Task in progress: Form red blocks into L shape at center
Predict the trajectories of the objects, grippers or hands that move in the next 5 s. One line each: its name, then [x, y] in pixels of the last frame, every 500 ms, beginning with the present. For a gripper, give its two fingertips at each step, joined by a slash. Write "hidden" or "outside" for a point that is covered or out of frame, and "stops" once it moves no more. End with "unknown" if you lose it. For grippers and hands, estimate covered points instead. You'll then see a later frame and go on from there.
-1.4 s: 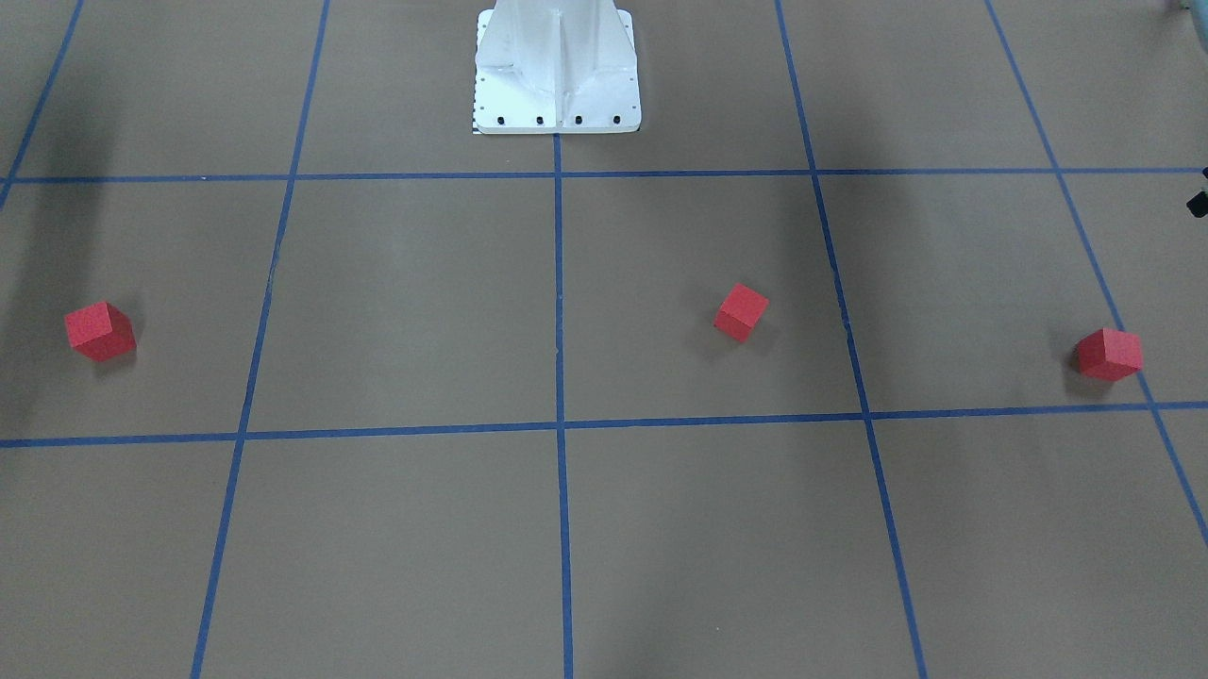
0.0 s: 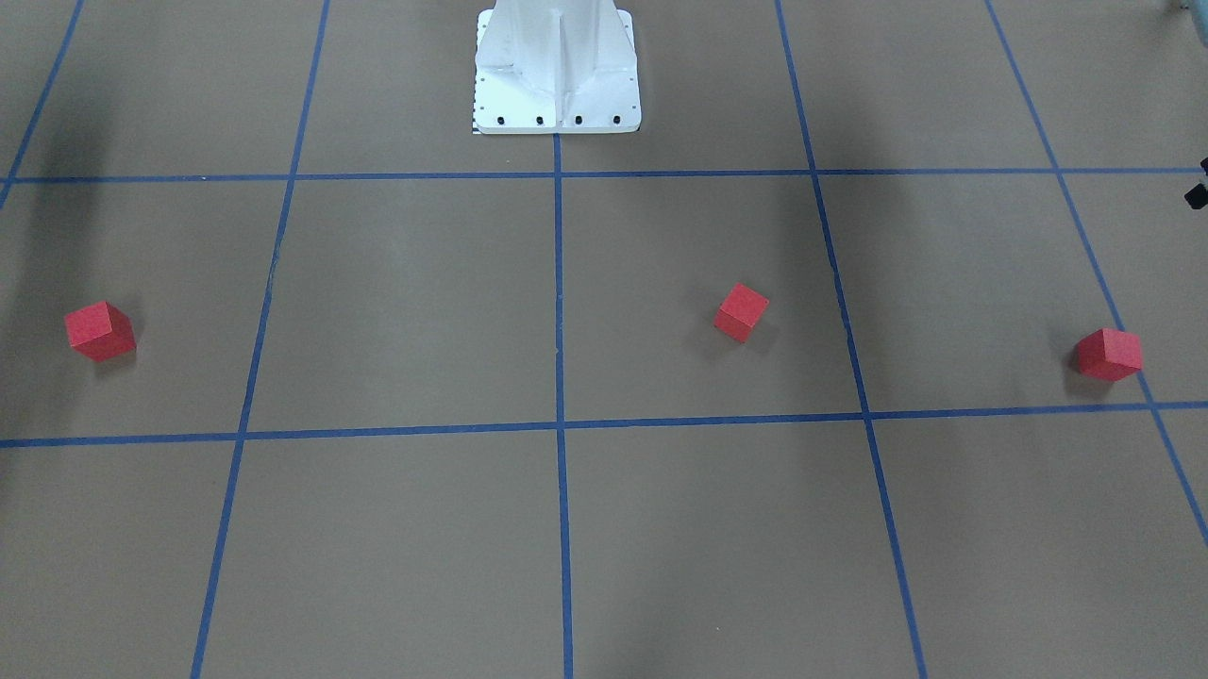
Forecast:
red cube: [100, 332] [100, 333] [100, 333] [100, 334] [153, 325] [211, 317] [394, 314] [562, 311] [582, 307] [573, 304] [567, 303]
robot's left gripper: outside/[1193, 205] outside/[1192, 205] outside/[1192, 205] outside/[1194, 200] outside/[1190, 183] outside/[1187, 177] outside/[1184, 178] outside/[1176, 181] stops
robot's right gripper: outside [50, 269]/outside [118, 314]/[44, 332] [130, 335]/[62, 351] [137, 328]/[97, 337] [234, 324]/[197, 330] [441, 324]/[401, 323] [577, 323]/[539, 318] [599, 318]/[562, 312] [588, 317]/[551, 311] [579, 317]/[543, 310]

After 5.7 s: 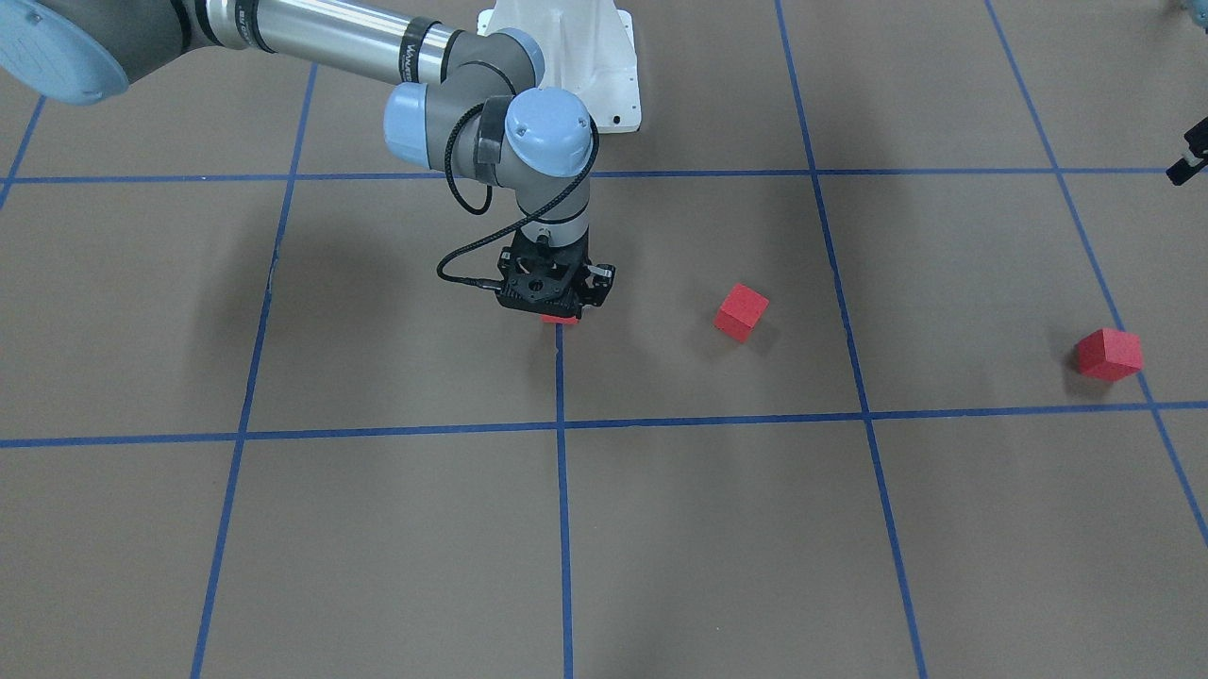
red cube: [740, 313] [740, 313] [740, 313] [740, 313] [740, 313] [740, 314] [740, 315] [686, 320] [629, 330] [580, 339] [568, 337]
robot's left gripper: outside/[1174, 181] outside/[1167, 182] [1081, 221]/[1027, 220] [847, 247]/[803, 270] [786, 286]/[749, 322] [767, 292]/[730, 329] [759, 297]/[727, 331] [704, 309]/[678, 327] [632, 341]/[594, 347] [586, 353]/[547, 354] [570, 342]/[532, 343]
robot's right gripper: [576, 316]/[539, 310] [587, 317]/[525, 306] [542, 288]/[474, 282] [453, 285]/[382, 281] [432, 293]/[361, 290] [431, 295]/[360, 292] [429, 296]/[358, 292] [400, 299]/[328, 295] [339, 308]/[264, 306] stops

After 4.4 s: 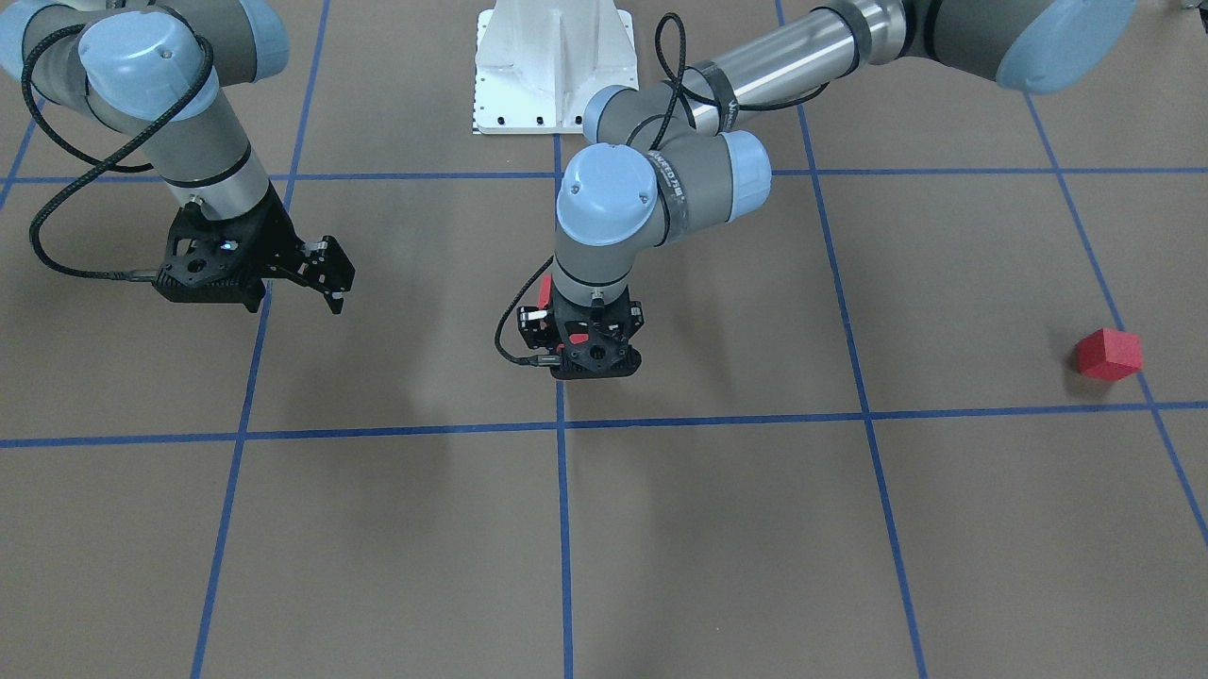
red cube: [581, 339] [570, 338] [559, 336] [548, 334] [550, 334] [552, 334] stops
robot's left gripper: [592, 354]/[553, 356] [572, 344]/[534, 345] [568, 336]/[529, 336] [566, 335]/[528, 333] [569, 335]/[531, 333] [571, 335]/[533, 333] [572, 336]/[534, 334] [575, 337]/[537, 335] [576, 337]/[538, 335] [584, 334]/[532, 332] [593, 328]/[525, 326]

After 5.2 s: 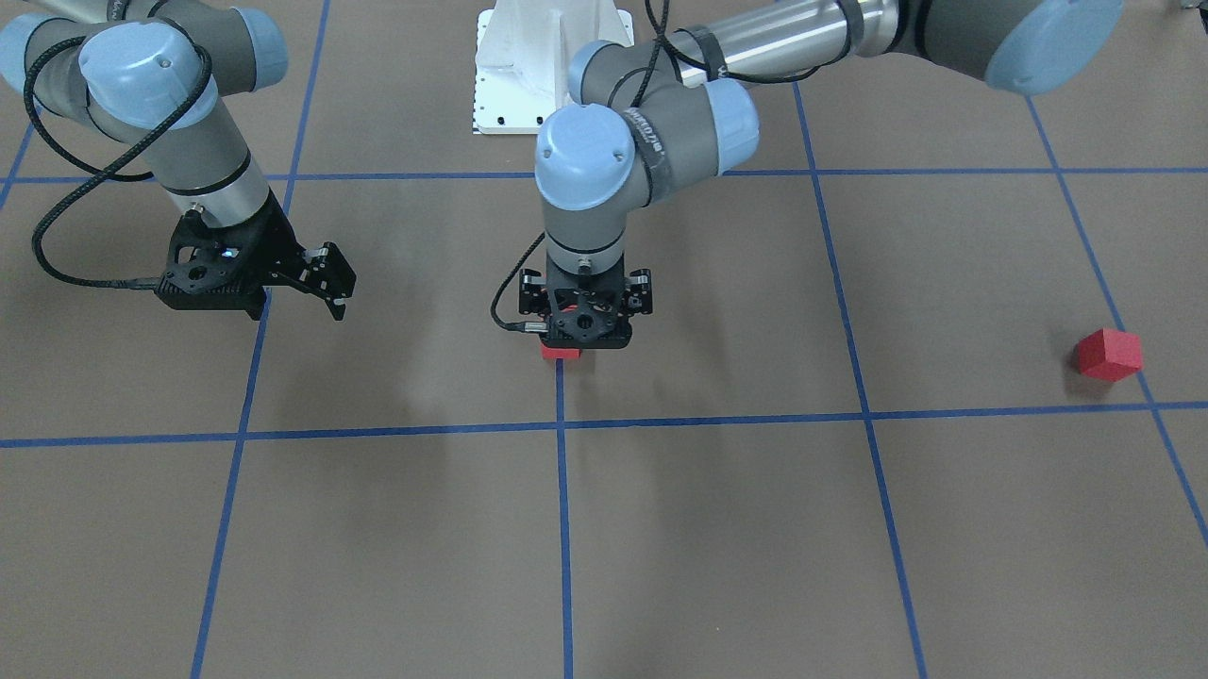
red cube: [1108, 355] [1108, 355] [1108, 355] [1108, 355] [1108, 355] [1110, 355] [1112, 356] [1115, 356] [1097, 344] [1073, 328] [945, 308]
robot's left gripper: [620, 324]/[550, 323] [805, 298]/[734, 295] [1042, 308]/[971, 296] [1158, 326]/[1086, 305] [1169, 341]/[1101, 318] [1170, 350]/[1103, 330] [1169, 366]/[1104, 347] [1165, 371]/[1103, 355] [1136, 372]/[1100, 361] [1120, 342]/[1082, 341] [1011, 305]/[980, 323]
robot's right gripper: [339, 315]/[264, 315] [322, 322]/[247, 320] [238, 324]/[160, 322] [113, 311]/[31, 314] [88, 306]/[8, 309] stops

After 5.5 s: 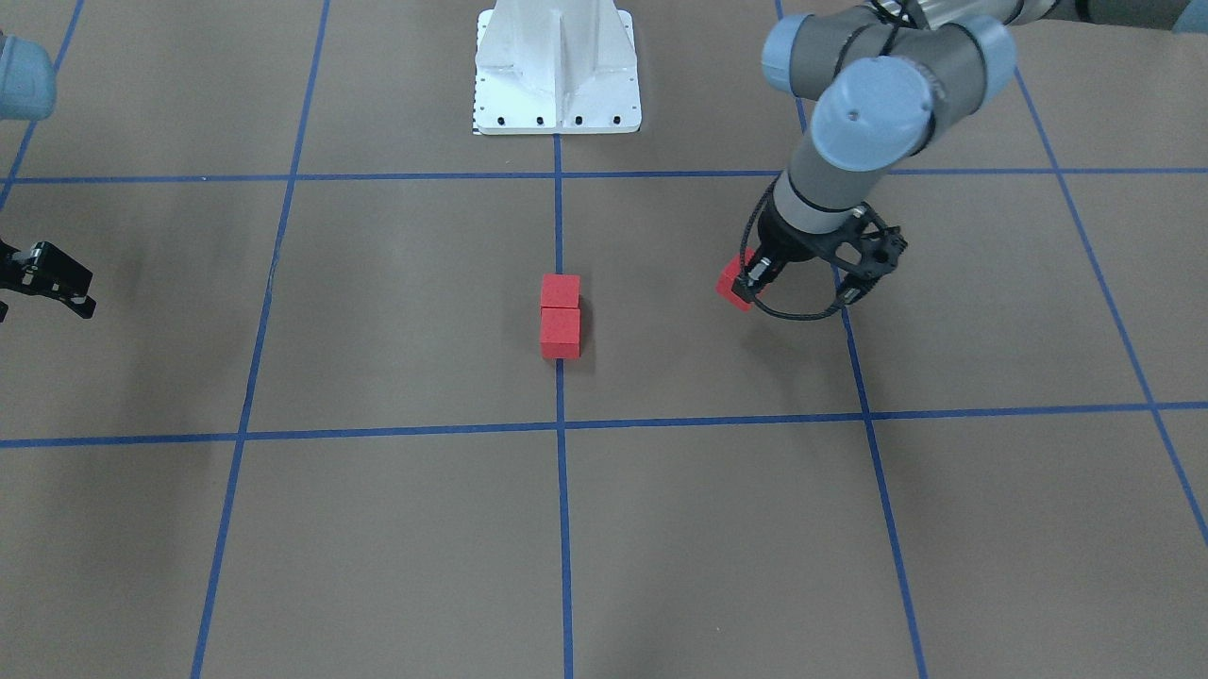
red cube: [742, 283] [683, 313] [628, 341] [618, 338] [609, 336] [601, 334] stops
robot's left gripper: [768, 270]/[744, 297] [673, 298]/[660, 331] [639, 325]/[636, 360] [618, 317]/[618, 353] [615, 315]/[614, 350] stops

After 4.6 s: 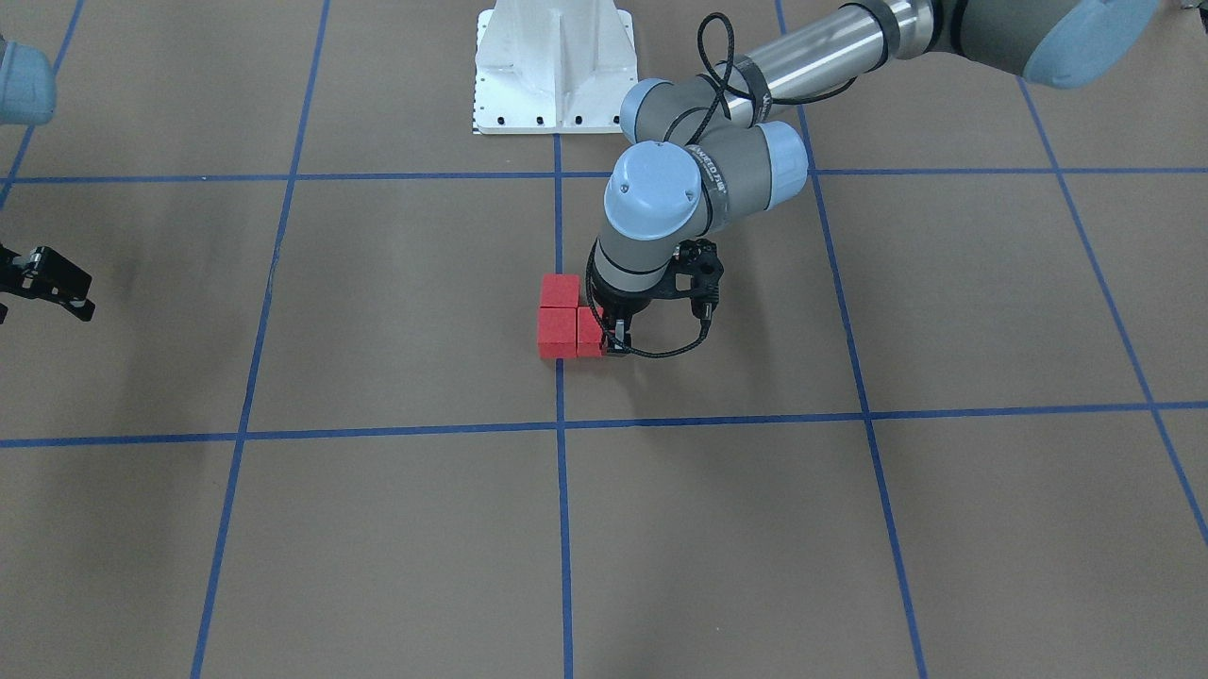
robot's left gripper: [607, 313]/[606, 348] [607, 313]/[606, 348] [607, 297]/[605, 357] [613, 297]/[611, 358] [624, 295]/[621, 355] [630, 287]/[628, 347] [628, 280]/[626, 339] [626, 268]/[623, 328] [626, 258]/[623, 317] [626, 255]/[623, 314] [672, 228]/[660, 286]

